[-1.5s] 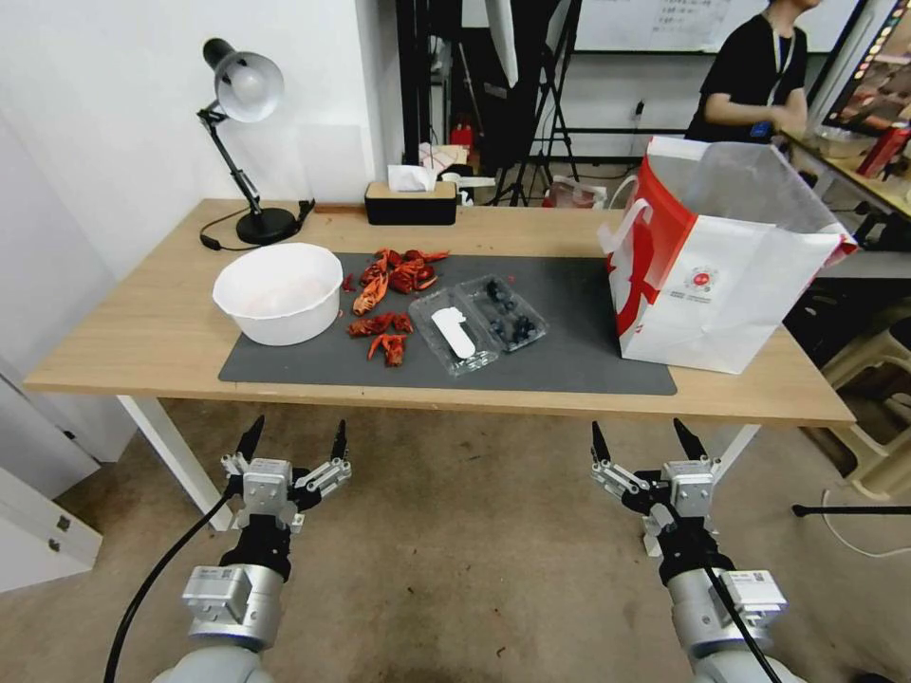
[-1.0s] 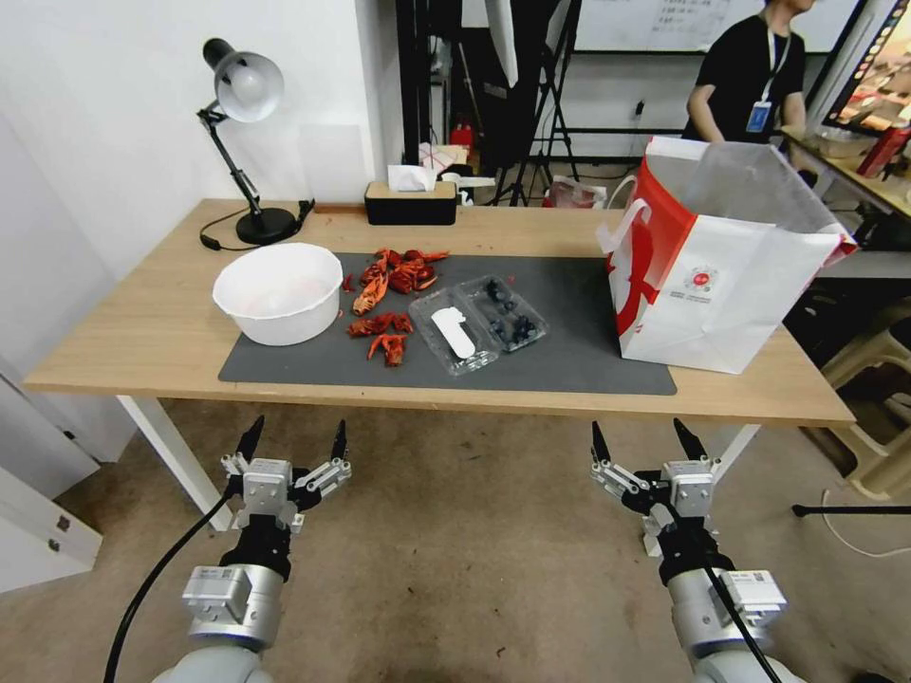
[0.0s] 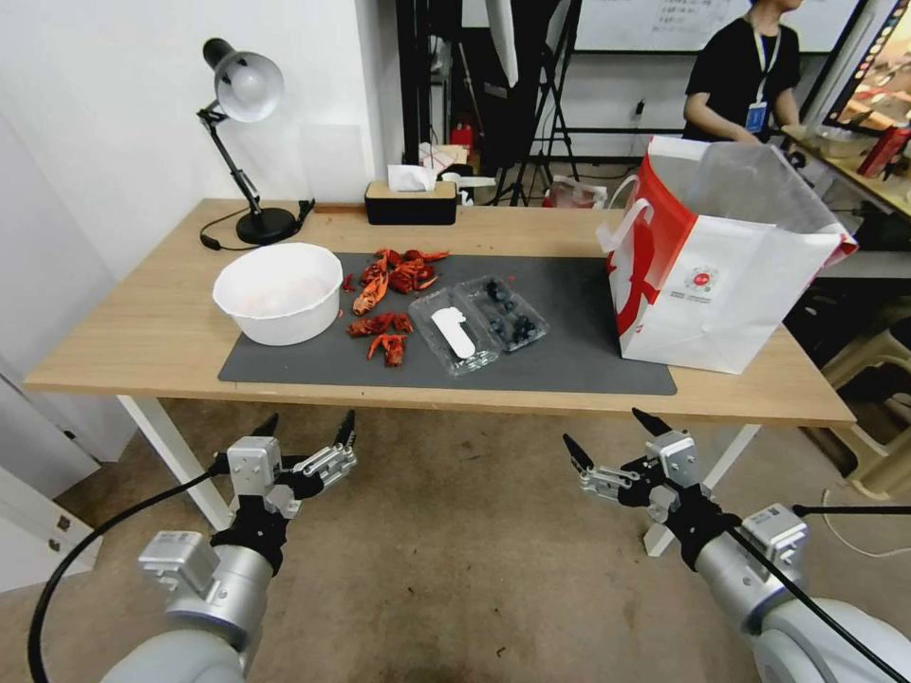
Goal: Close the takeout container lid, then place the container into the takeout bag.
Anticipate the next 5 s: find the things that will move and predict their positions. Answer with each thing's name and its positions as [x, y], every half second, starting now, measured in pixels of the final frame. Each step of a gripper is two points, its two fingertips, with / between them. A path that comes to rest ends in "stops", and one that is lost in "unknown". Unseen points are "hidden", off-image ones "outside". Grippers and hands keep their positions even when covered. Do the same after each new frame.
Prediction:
robot's left gripper: [280, 417]/[353, 413] [302, 420]/[372, 418] [298, 419]/[368, 417] [305, 422]/[371, 423] [302, 423]/[368, 423] [300, 427]/[366, 425] [299, 431]/[365, 429] stops
robot's right gripper: [633, 411]/[567, 437] [632, 414]/[567, 440] [636, 407]/[571, 431] [643, 378]/[582, 399] [625, 320]/[571, 338] [591, 297]/[538, 309] [587, 285]/[534, 300] [582, 282]/[530, 298] [589, 292]/[538, 310] [583, 300]/[533, 316] [581, 303]/[531, 318]

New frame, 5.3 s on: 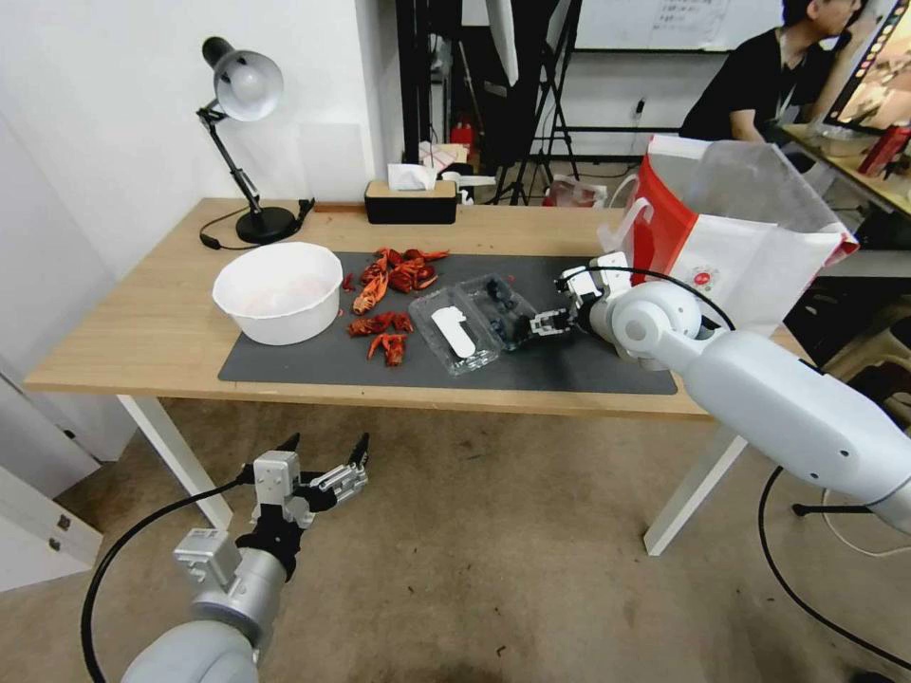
clear plastic blueberry container: [478, 323] [478, 323] [481, 323] [485, 326] [488, 328] [492, 331] stops
robot's right gripper: [579, 306]/[530, 320] [576, 310]/[527, 323] [581, 316]/[531, 326] [581, 321]/[531, 331] [582, 329]/[532, 340] [575, 337]/[523, 350] [571, 346]/[520, 359] [580, 322]/[528, 333] [595, 299]/[542, 310] [643, 316]/[581, 336] [703, 365]/[638, 370]

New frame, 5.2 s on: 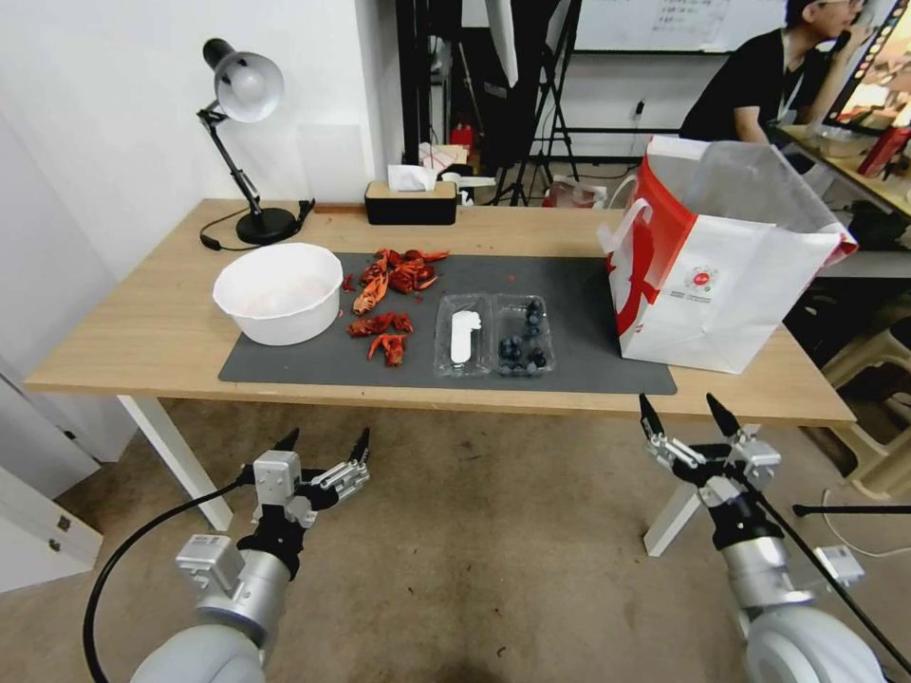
robot's left gripper: [303, 432]/[370, 431] [285, 408]/[346, 391] [353, 391]/[391, 352] [379, 388]/[417, 346] [426, 376]/[465, 336] [446, 366]/[485, 326] [465, 372]/[506, 333] [484, 374]/[525, 336] [489, 379]/[530, 341] [486, 379]/[527, 341] [481, 379]/[521, 341]
robot's right gripper: [707, 399]/[642, 400] [674, 386]/[613, 391] [673, 385]/[612, 392] [670, 393]/[607, 400] [674, 392]/[611, 399] [674, 393]/[612, 399] [678, 397]/[616, 401] stops

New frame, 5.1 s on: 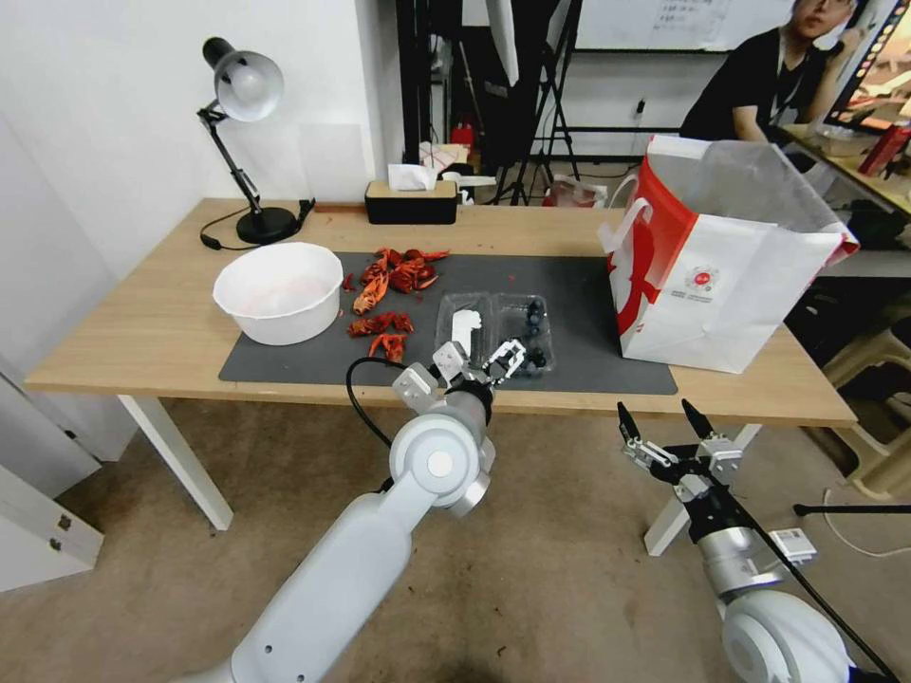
clear plastic blueberry container: [494, 334] [494, 334] [494, 334] [493, 334] [494, 334] [502, 330] [509, 327] [520, 324] [531, 322] [538, 320] [542, 317]
robot's left gripper: [481, 379]/[521, 341] [480, 379]/[518, 340] [479, 378]/[515, 338] [478, 375]/[512, 334] [473, 368]/[507, 329] [479, 355]/[517, 321] [482, 340]/[525, 312] [496, 336]/[540, 312] [514, 333]/[561, 316] [541, 335]/[591, 336] [563, 335]/[615, 345]
robot's right gripper: [682, 401]/[621, 405] [683, 405]/[621, 409] [682, 406]/[621, 410] [682, 410]/[620, 414] [681, 410]/[619, 415] [684, 414]/[622, 419] [688, 415]/[625, 420] [693, 418]/[630, 422] [700, 416]/[637, 420] stops

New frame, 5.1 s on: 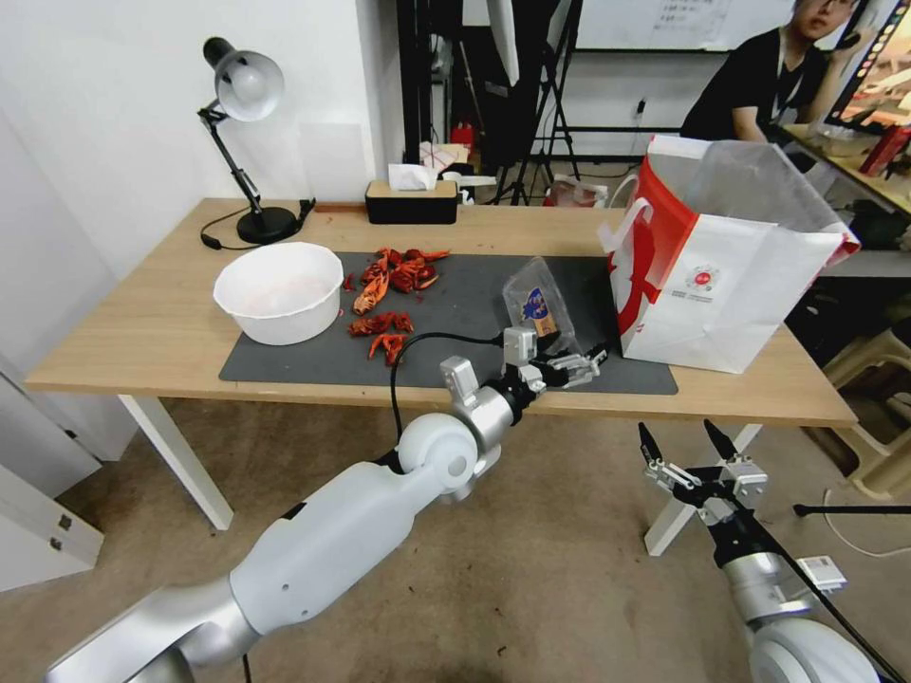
robot's left gripper: [563, 336]/[615, 342] [560, 334]/[605, 322] [548, 341]/[572, 333] [554, 340]/[555, 340] [549, 341]/[549, 341] [549, 342]/[549, 342] [553, 342]/[553, 342] stops
robot's right gripper: [705, 421]/[642, 425] [703, 421]/[640, 424] [702, 421]/[639, 425] [698, 400]/[637, 402] [668, 329]/[639, 300] [630, 319]/[598, 288] [596, 326]/[558, 299] [580, 326]/[540, 302] [570, 335]/[531, 308] [558, 335]/[534, 318] [547, 329]/[545, 327]

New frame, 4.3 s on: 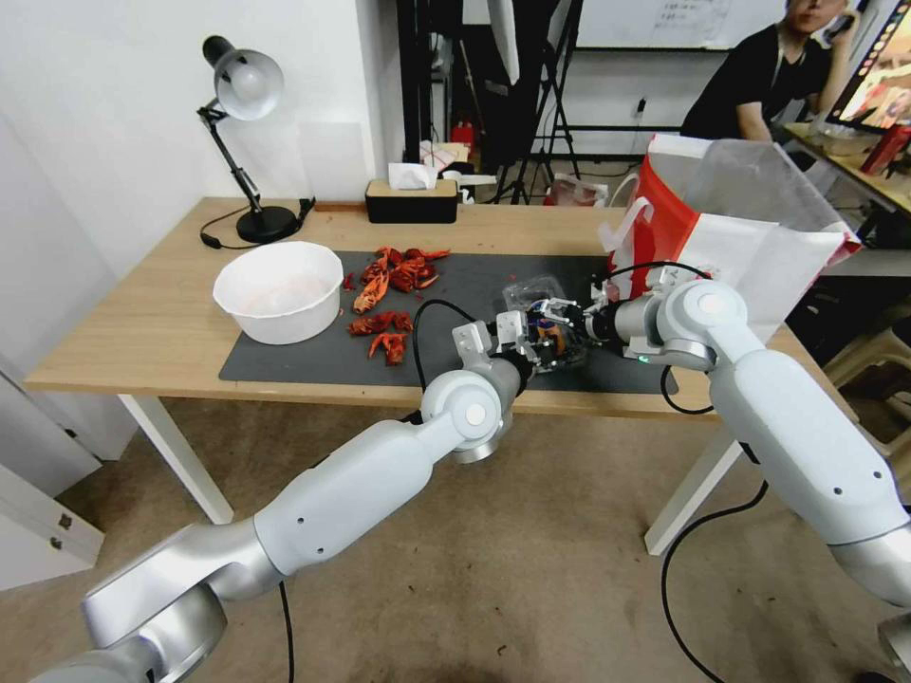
clear plastic blueberry container: [544, 323] [551, 324] [559, 325] [567, 326] [548, 322] [528, 314] [512, 300] [535, 222] [650, 120] [746, 115] [712, 178]
robot's left gripper: [557, 339]/[557, 339] [557, 337]/[557, 337] [553, 334]/[553, 334] [490, 346]/[491, 346] [402, 393]/[423, 391] [341, 439]/[396, 436] [327, 440]/[386, 438] [316, 438]/[377, 440] [317, 442]/[378, 443] stops
robot's right gripper: [561, 336]/[530, 314] [552, 333]/[541, 325] [563, 329]/[563, 329] [572, 326]/[571, 326] [555, 319]/[555, 319] [533, 312]/[533, 312] [518, 296]/[518, 296] [538, 224]/[537, 224] [688, 101]/[687, 101] [760, 121]/[759, 121] [764, 155]/[730, 144]

